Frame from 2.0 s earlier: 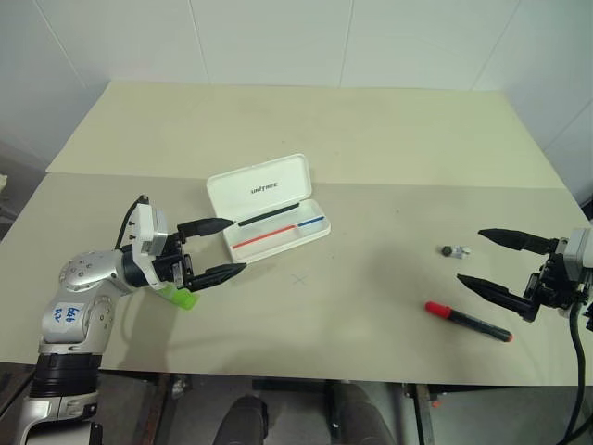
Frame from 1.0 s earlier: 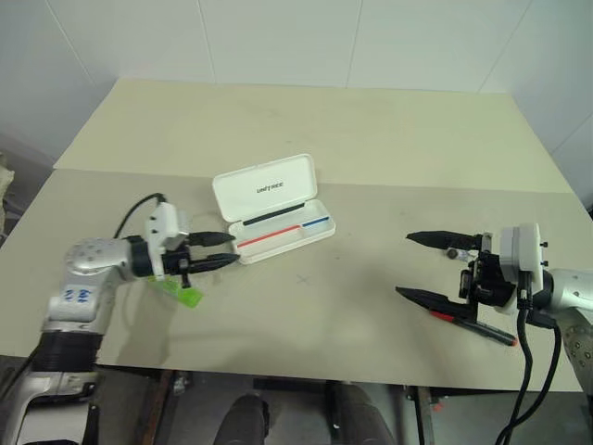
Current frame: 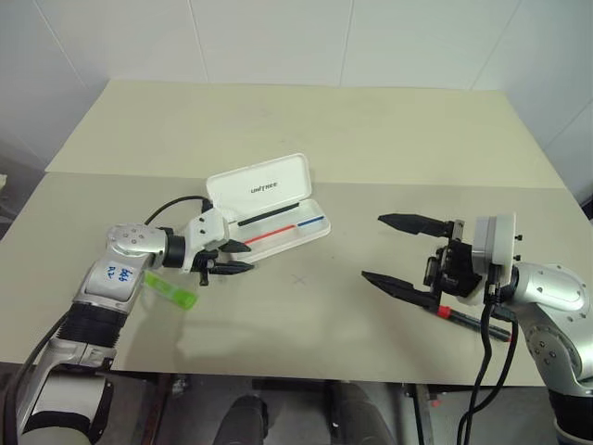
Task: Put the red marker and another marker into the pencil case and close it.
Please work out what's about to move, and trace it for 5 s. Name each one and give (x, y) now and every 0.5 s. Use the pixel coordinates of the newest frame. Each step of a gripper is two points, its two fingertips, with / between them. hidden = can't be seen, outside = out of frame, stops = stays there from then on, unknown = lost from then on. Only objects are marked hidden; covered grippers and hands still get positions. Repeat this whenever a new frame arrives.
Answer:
white pencil case: (269, 209) (269, 209) (268, 210) (285, 215) (318, 255) (320, 260) (319, 252) stops
green highlighter: (170, 292) (170, 292) (169, 292) (175, 288) (176, 287) (179, 286) (184, 283) (180, 285) (179, 286) stops
left gripper: (252, 249)/(255, 267) (256, 254)/(258, 272) (250, 257)/(252, 267) (257, 259)/(258, 268) (271, 294)/(270, 303) (271, 298)/(271, 306) (280, 293)/(279, 301) (284, 284)/(280, 317) (282, 272)/(277, 317) (273, 253)/(266, 304) (263, 250)/(253, 305)
right gripper: (377, 218)/(361, 273) (378, 207)/(359, 262) (377, 195)/(357, 253) (377, 195)/(357, 252) (381, 199)/(362, 255) (389, 215)/(371, 272) (388, 213)/(368, 269) (382, 211)/(362, 268) (396, 224)/(379, 276) (445, 252)/(432, 296) (477, 283)/(466, 321)

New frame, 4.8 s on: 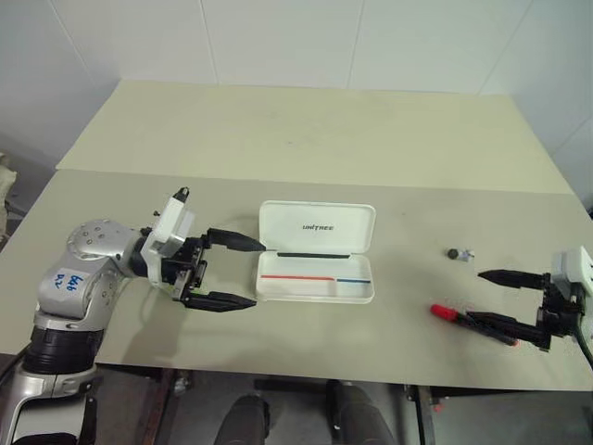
black marker with red cap: (473, 324) (473, 323) (471, 320) (466, 313) (391, 285) (317, 257) (306, 256) (298, 257) stops
green highlighter: (176, 287) (176, 287) (175, 289) (170, 293) (169, 292) (168, 292) (165, 293) (166, 292) (168, 291) (170, 289) (172, 287)
left gripper: (266, 248)/(257, 303) (258, 251)/(247, 309) (252, 250)/(240, 309) (249, 242)/(238, 301) (236, 242)/(229, 298) (222, 242)/(221, 294) (226, 244)/(226, 296) (229, 243)/(230, 295) (206, 247)/(221, 285) (167, 253)/(203, 268) (128, 259)/(184, 252)
right gripper: (477, 274)/(466, 313) (477, 296)/(467, 334) (474, 311)/(467, 338) (468, 311)/(465, 322) (396, 281)/(394, 293) (324, 250)/(323, 265) (311, 250)/(310, 263) (304, 244)/(306, 271) (316, 237)/(321, 274) (341, 230)/(345, 271) (367, 223)/(370, 269)

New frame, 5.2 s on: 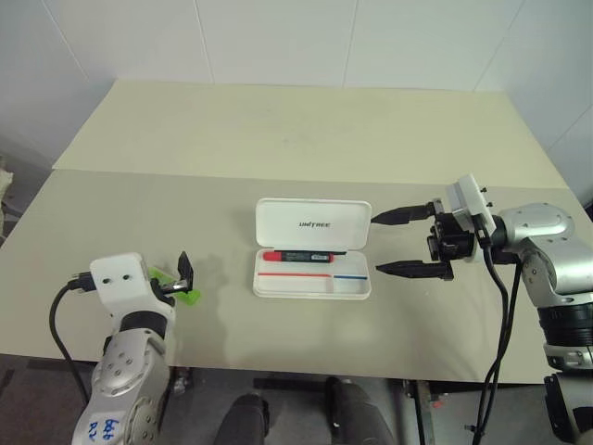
left gripper: (126, 261)/(183, 250) (111, 280)/(172, 261) (127, 283)/(180, 268) (128, 285)/(182, 269) (122, 285)/(173, 267) (122, 296)/(166, 277) (115, 284)/(153, 252) (95, 276)/(150, 227) (100, 296)/(147, 243) (125, 301)/(166, 251) (137, 300)/(166, 267)
right gripper: (371, 221)/(375, 268) (366, 214)/(372, 261) (383, 217)/(393, 263) (382, 217)/(393, 264) (382, 212)/(393, 260) (382, 211)/(393, 260) (381, 212)/(392, 260) (377, 213)/(388, 260) (374, 211)/(385, 257) stops

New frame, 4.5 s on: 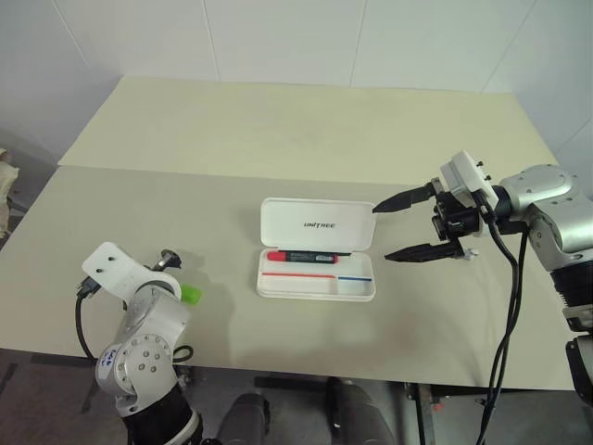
white pencil case: (317, 249) (317, 253) (317, 257) (313, 260) (300, 263) (299, 263) (298, 262) (298, 262) (298, 261) (298, 255) (298, 254)
black marker with red cap: (301, 257) (302, 261) (302, 264) (299, 267) (288, 271) (287, 270) (286, 270) (286, 270) (286, 269) stops
green highlighter: (174, 289) hidden hidden (132, 286) (189, 211) (226, 243) (259, 264) (282, 276) (286, 280) (288, 285) (288, 287)
small bottle with black cap: (463, 253) (462, 256) (461, 260) (448, 262) (432, 261) (429, 260) (427, 259) (427, 259) hidden hidden hidden
left gripper: (125, 301)/(166, 251) (137, 300)/(166, 267) (148, 299)/(167, 283) (120, 281)/(133, 268) (181, 197)/(200, 198) (232, 230)/(239, 243) (274, 254)/(276, 273) (294, 266)/(296, 285) (299, 269)/(299, 289) (304, 272)/(305, 295) (309, 259)/(308, 298)
right gripper: (372, 211)/(384, 257) (370, 211)/(382, 257) (368, 210)/(380, 257) (372, 218)/(384, 263) (380, 228)/(390, 274) (387, 237)/(394, 284) (393, 244)/(395, 292) (390, 251)/(389, 299) stops

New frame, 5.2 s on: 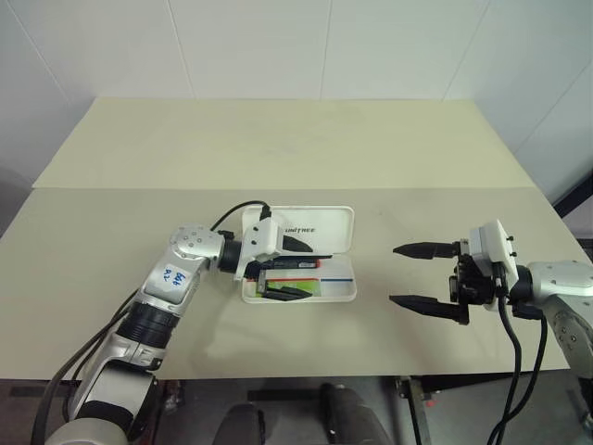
white pencil case: (298, 254) (298, 254) (295, 254) (289, 255) (287, 255) (284, 256) (281, 256) (289, 253) stops
black marker with red cap: (286, 264) (286, 264) (283, 265) (277, 265) (274, 265) (271, 266) (269, 266) (276, 263) stops
green highlighter: (288, 287) (288, 289) (285, 290) (281, 291) (278, 291) (275, 291) (272, 291) (279, 289) stops
small bottle with black cap: hidden (438, 248) (435, 246) (429, 243) (425, 242) (414, 241) (382, 240) (343, 273) (328, 272) (329, 277) (328, 280)
left gripper: (313, 250)/(313, 295) (293, 210)/(295, 262) (278, 197)/(279, 253) (267, 203)/(266, 260) (257, 204)/(259, 262) (248, 208)/(252, 265) (236, 235)/(242, 285) (234, 266)/(239, 314) (239, 264)/(246, 313) (240, 260)/(249, 308) (241, 255)/(251, 303)
right gripper: (393, 250)/(388, 297) (429, 227)/(421, 266) (437, 220)/(428, 254) (427, 225)/(418, 255) (422, 231)/(414, 253) (414, 237)/(409, 247) (382, 236)/(378, 247) (344, 266)/(341, 280) (328, 265)/(324, 277) (330, 270)/(327, 282) (327, 269)/(328, 291)

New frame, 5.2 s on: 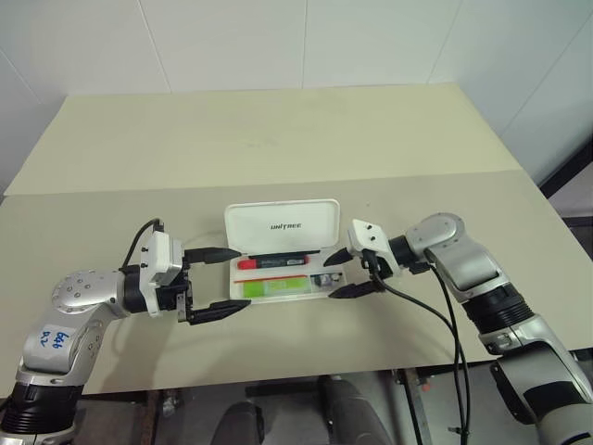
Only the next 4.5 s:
white pencil case: (284, 251) (292, 252) (293, 251) (293, 251) (293, 251) (297, 251) (301, 254) (302, 261) (302, 269) (303, 277)
black marker with red cap: (272, 262) (280, 261) (280, 261) (280, 261) (280, 261) (284, 261) (286, 262) hidden hidden hidden
green highlighter: (276, 286) (283, 286) (283, 286) (283, 286) (283, 286) (286, 285) (288, 285) hidden hidden hidden
left gripper: (243, 254)/(252, 301) (239, 251)/(248, 299) (211, 235)/(226, 277) (214, 248)/(217, 257) (183, 182)/(187, 185) (230, 190)/(233, 193) (248, 205)/(250, 209) (261, 228)/(263, 233) (273, 254)/(275, 258) (285, 280)/(287, 284)
right gripper: (323, 265)/(328, 296) (334, 242)/(340, 285) (413, 233)/(405, 277) (418, 232)/(404, 275) (408, 224)/(392, 269) (394, 217)/(379, 262) (391, 217)/(376, 262) (388, 218)/(372, 262) (385, 220)/(368, 264) (383, 222)/(364, 265)

